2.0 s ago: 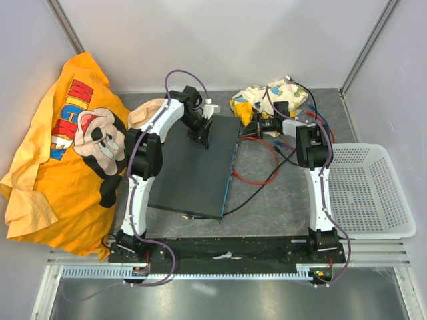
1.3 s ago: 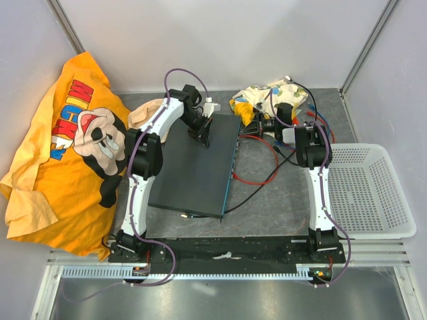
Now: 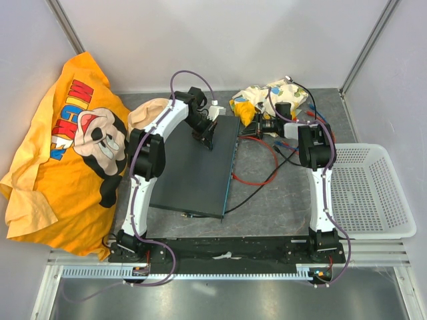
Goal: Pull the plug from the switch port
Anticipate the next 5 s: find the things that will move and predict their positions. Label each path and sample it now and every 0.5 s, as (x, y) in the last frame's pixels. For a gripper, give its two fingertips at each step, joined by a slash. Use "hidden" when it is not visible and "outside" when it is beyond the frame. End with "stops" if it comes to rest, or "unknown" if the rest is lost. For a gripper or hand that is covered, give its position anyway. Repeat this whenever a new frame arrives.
dark grey network switch: (196, 166) (196, 167) (196, 167) (197, 165) (198, 164) (199, 163) (199, 163) (199, 163) (199, 163) (200, 162) (204, 160)
red ethernet cable: (260, 162) (263, 166) (270, 161) (266, 135) (271, 98) (292, 105) (301, 133) (293, 133) (288, 133) (289, 135) (292, 140)
long black cable: (280, 163) (281, 165) (281, 164) (269, 149) (260, 137) (272, 145) (284, 154) (284, 155) (284, 155) (285, 157) (287, 161)
blue ethernet cable: (310, 133) (310, 133) (310, 134) (293, 121) (280, 115) (292, 132) (303, 145) (305, 143) stops
robot's left gripper: (212, 150)/(212, 150) (213, 150)/(213, 150) (213, 150)/(213, 150) (216, 148)/(216, 148) (219, 146)/(219, 146) (221, 147)/(221, 147) (221, 149)/(221, 149) (216, 151)/(217, 152) (205, 155)/(207, 156) (194, 156)/(195, 157) (199, 146)/(200, 147)
robot's right gripper: (240, 138)/(240, 138) (243, 143)/(243, 143) (250, 148)/(250, 148) (271, 89)/(271, 89) (284, 26)/(284, 26) (295, 44)/(295, 44) (307, 99)/(311, 99) (267, 124)/(278, 119) (254, 175)/(253, 162) (251, 181)/(251, 181) (280, 164)/(280, 164)

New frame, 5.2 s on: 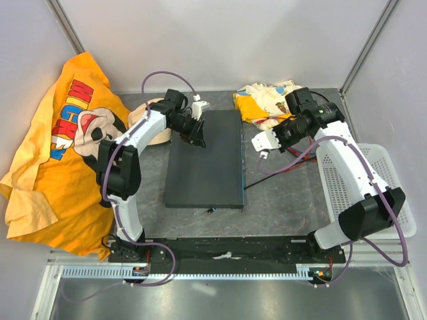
dark grey network switch: (205, 159) (205, 159) (205, 159) (205, 159) (205, 159) (200, 161) (196, 164) stops
robot's left gripper: (205, 145)/(206, 146) (209, 160)/(211, 161) (207, 159)/(208, 161) (199, 156)/(201, 157) (186, 147)/(188, 148) (186, 144)/(188, 146) (183, 145)/(185, 146) (193, 120)/(194, 121) (204, 127)/(205, 128) (206, 134)/(208, 134) (212, 139)/(214, 140)
robot's right gripper: (275, 140)/(275, 140) (254, 155)/(260, 140) (240, 146)/(249, 146) (249, 172)/(249, 172) (244, 180)/(244, 180) (243, 181)/(243, 181) (230, 175)/(230, 175) (246, 73)/(264, 58) (243, 115)/(258, 112) (242, 130)/(252, 131) (239, 138)/(246, 139)

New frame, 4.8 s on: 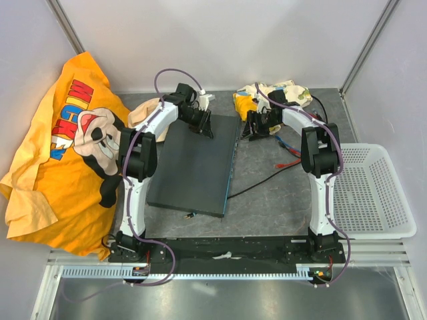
robot's right gripper: (241, 138)/(249, 140) (239, 137)/(246, 138) (238, 137)/(246, 139) (239, 138)/(248, 138) (258, 145)/(269, 146) (244, 131)/(252, 127) (244, 134)/(247, 126) (243, 142)/(244, 134) (242, 139)/(244, 131) (244, 144)/(247, 136) (243, 140)/(243, 140)

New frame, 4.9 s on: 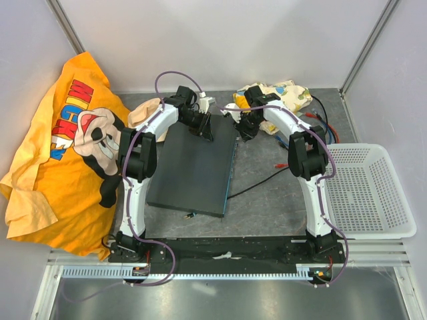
small silver plug module: (237, 139) (237, 139) (237, 139) (237, 139) (237, 139) (248, 139) (252, 134) hidden hidden (286, 137) hidden
robot's right gripper: (244, 141)/(244, 139) (242, 140)/(242, 140) (239, 140)/(241, 136) (238, 143)/(239, 140) (240, 141)/(240, 141) (262, 146)/(262, 146) (269, 131)/(269, 131) (290, 140)/(290, 140) (280, 140)/(291, 139) (236, 139)/(243, 136) (236, 141)/(236, 141)

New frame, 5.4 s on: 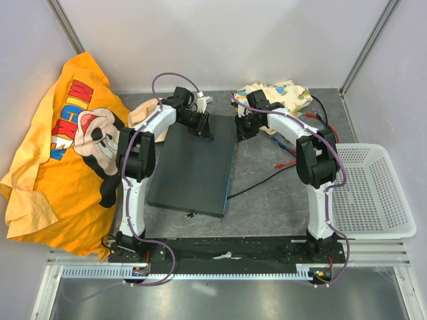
robot's right gripper: (237, 141)/(237, 141) (238, 142)/(238, 142) (241, 152)/(246, 149) (238, 146)/(248, 143) (235, 142)/(245, 138) (236, 142)/(245, 138) (237, 143)/(247, 139) (238, 143)/(248, 140) (238, 144)/(249, 140) (240, 146)/(254, 141) (248, 153)/(263, 146)

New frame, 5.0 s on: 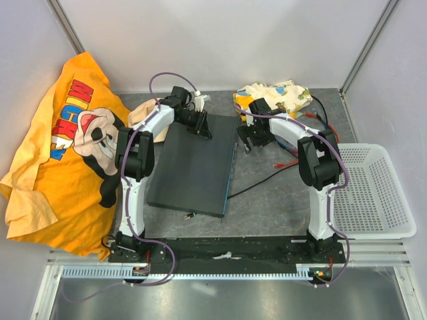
robot's right gripper: (248, 151)/(263, 145) (243, 135)/(256, 128) (239, 141)/(251, 134) (239, 145)/(250, 138) (239, 147)/(251, 140) (242, 147)/(254, 140) (244, 145)/(251, 137) (241, 143)/(243, 133) (238, 149)/(240, 140) (236, 149)/(238, 141) (236, 147)/(237, 146)

